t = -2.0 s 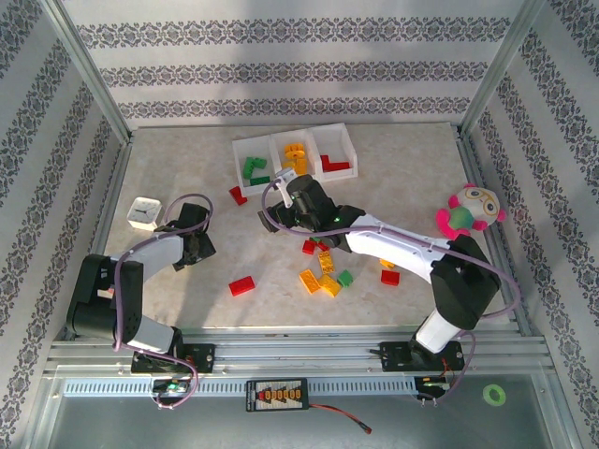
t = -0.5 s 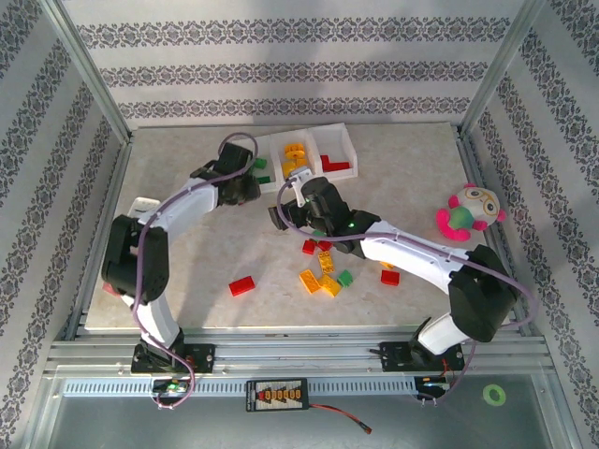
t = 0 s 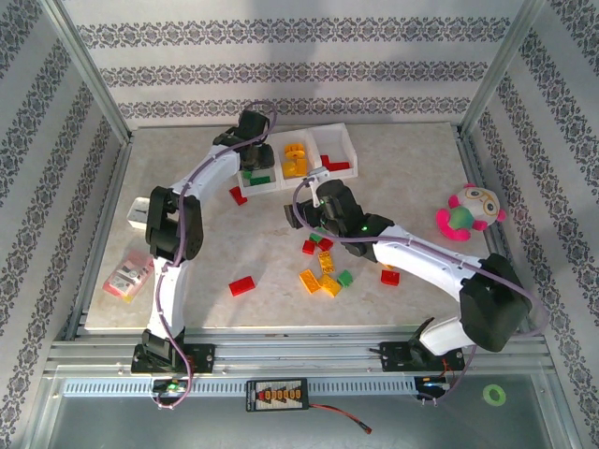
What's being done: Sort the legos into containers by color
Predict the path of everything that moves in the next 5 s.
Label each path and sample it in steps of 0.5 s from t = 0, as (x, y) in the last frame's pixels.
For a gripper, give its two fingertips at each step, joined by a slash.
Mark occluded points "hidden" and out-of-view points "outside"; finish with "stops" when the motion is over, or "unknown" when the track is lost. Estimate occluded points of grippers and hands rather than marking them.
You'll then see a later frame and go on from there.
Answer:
small yellow brick: (387, 261) hidden (387, 261) (387, 261) (387, 261) hidden hidden hidden hidden (300, 158) (300, 159)
robot's left gripper: (258, 159)/(268, 158) (244, 163)/(273, 159) (265, 175)/(296, 182) (300, 221)/(323, 245) (304, 222)/(326, 247) (304, 225)/(325, 250) (286, 235)/(310, 257) (261, 232)/(290, 247) (248, 232)/(280, 244) (226, 221)/(260, 223) (207, 208)/(233, 197)
robot's right gripper: (293, 197)/(325, 188) (309, 194)/(343, 189) (361, 204)/(395, 212) (386, 230)/(412, 247) (381, 244)/(399, 257) (384, 245)/(394, 253) (358, 208)/(369, 214) (306, 149)/(317, 152) (303, 133)/(314, 136) (295, 132)/(319, 136) (297, 157)/(326, 156)

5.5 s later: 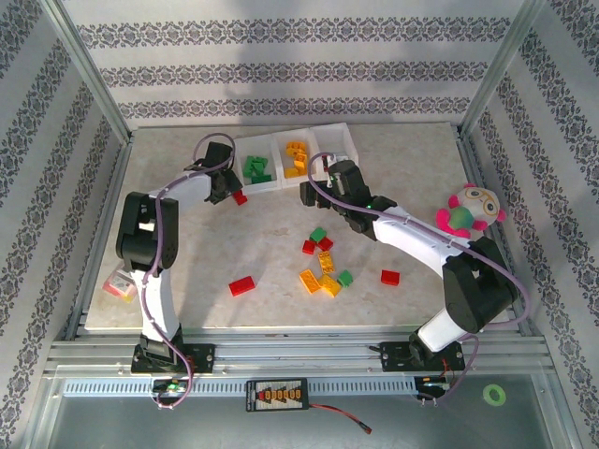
red curved brick: (238, 195) (238, 195) (220, 204) (220, 204) (223, 198) (227, 193) (230, 187) (287, 164) (318, 141) hidden hidden
robot's left gripper: (222, 192)/(234, 183) (223, 195)/(232, 189) (208, 207)/(223, 196) (207, 201)/(236, 196) (211, 194)/(235, 199) (220, 201)/(229, 203) (230, 193)/(239, 195) (285, 170)/(293, 173) (318, 144)/(326, 146) (326, 139)/(335, 141) (316, 138)/(340, 144)
robot's right gripper: (309, 179)/(337, 178) (309, 182)/(338, 183) (309, 182)/(337, 183) (309, 182)/(337, 183) (309, 188)/(337, 189) (312, 191)/(340, 193) (316, 187)/(341, 193) (346, 186)/(369, 194) (364, 187)/(387, 198) (371, 189)/(393, 201) (368, 192)/(390, 203)

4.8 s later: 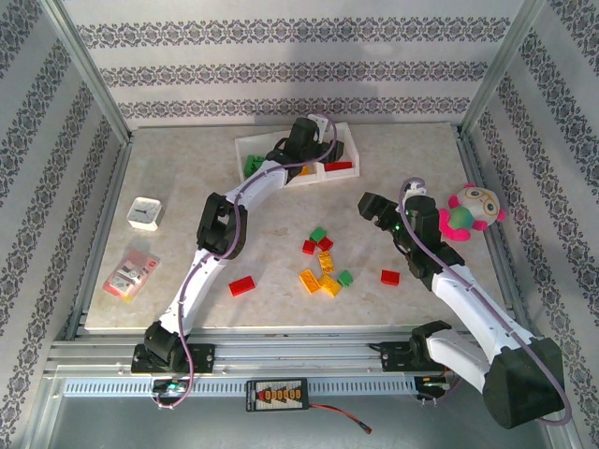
red rectangular brick: (390, 278) (390, 278) (390, 278) hidden hidden hidden hidden hidden hidden hidden (338, 157)
robot's left gripper: (321, 138)/(340, 143) (303, 138)/(330, 147) (296, 209)/(317, 229) (311, 224)/(327, 249) (311, 227)/(327, 253) (303, 239)/(318, 265) (287, 240)/(305, 265) (272, 237)/(293, 262) (267, 239)/(290, 262) (264, 238)/(285, 265) (259, 239)/(280, 267)
robot's right gripper: (370, 190)/(392, 201) (367, 203)/(392, 215) (377, 243)/(407, 253) (378, 267)/(406, 275) (381, 268)/(396, 273) (375, 255)/(390, 259) (344, 186)/(359, 189) (331, 135)/(345, 137) (327, 135)/(350, 137) (314, 175)/(342, 173) (312, 226)/(335, 219)

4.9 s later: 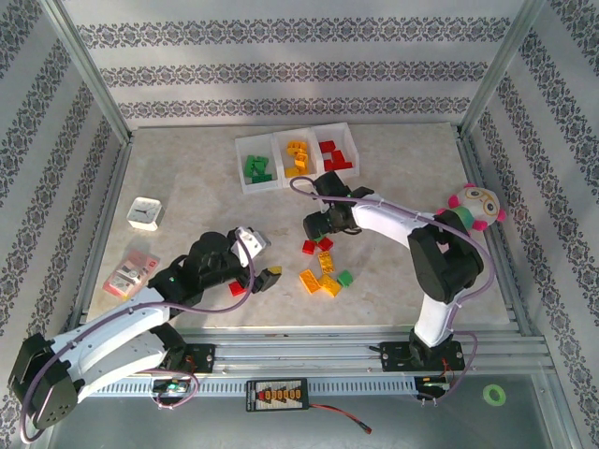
small green brick: (318, 234) hidden hidden hidden hidden hidden hidden hidden hidden hidden (264, 170)
robot's left gripper: (259, 238)/(281, 266) (258, 244)/(279, 272) (258, 245)/(279, 272) (260, 243)/(281, 271) (262, 246)/(281, 272) (253, 247)/(276, 270) (246, 244)/(272, 263) (248, 245)/(273, 266) (260, 251)/(282, 274) (273, 252)/(292, 277) (275, 251)/(294, 276)
robot's right gripper: (313, 224)/(338, 216) (308, 229)/(329, 222) (319, 232)/(339, 227) (321, 223)/(340, 222) (322, 223)/(332, 222) (275, 179)/(285, 177) (254, 150)/(263, 149) (248, 153)/(269, 150) (284, 190)/(312, 184) (325, 229)/(348, 224) (325, 240)/(344, 235)

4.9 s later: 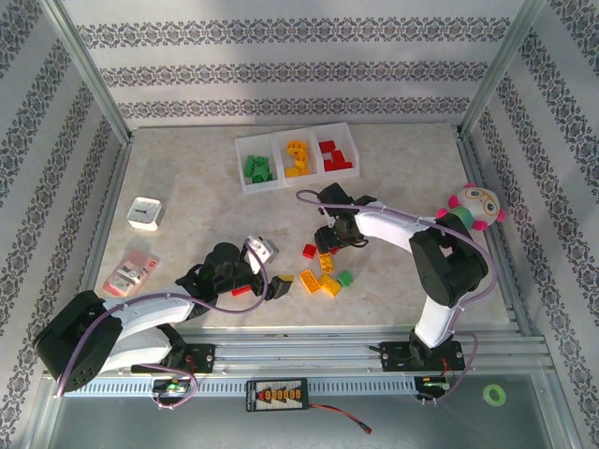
small red square brick: (333, 246) (339, 246) hidden hidden hidden hidden (340, 147) stops
robot's right gripper: (324, 240)/(345, 234) (332, 239)/(342, 237) (332, 212)/(340, 211) (336, 138)/(344, 139) (337, 131)/(352, 133) (340, 146)/(364, 148) (326, 224)/(351, 225) (317, 253)/(336, 254) (322, 255)/(332, 256) (313, 196)/(323, 197) (298, 141)/(306, 142)

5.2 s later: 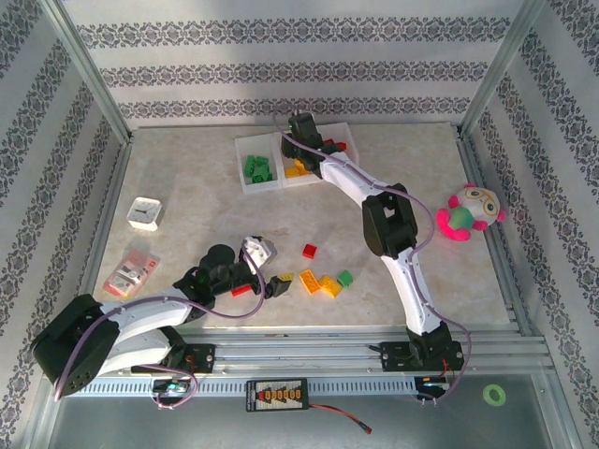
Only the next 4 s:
robot's left gripper: (275, 245)/(294, 273) (273, 243)/(292, 272) (244, 237)/(273, 250) (214, 266)/(247, 263) (216, 272)/(249, 267) (219, 274)/(251, 268) (221, 270)/(254, 266) (246, 245)/(276, 255) (260, 238)/(288, 252)
robot's right gripper: (291, 134)/(300, 135) (288, 139)/(308, 142) (302, 177)/(327, 177) (302, 215)/(329, 212) (294, 238)/(317, 234) (304, 244)/(319, 242) (312, 239)/(321, 239) (340, 181)/(348, 182) (341, 136)/(348, 137)

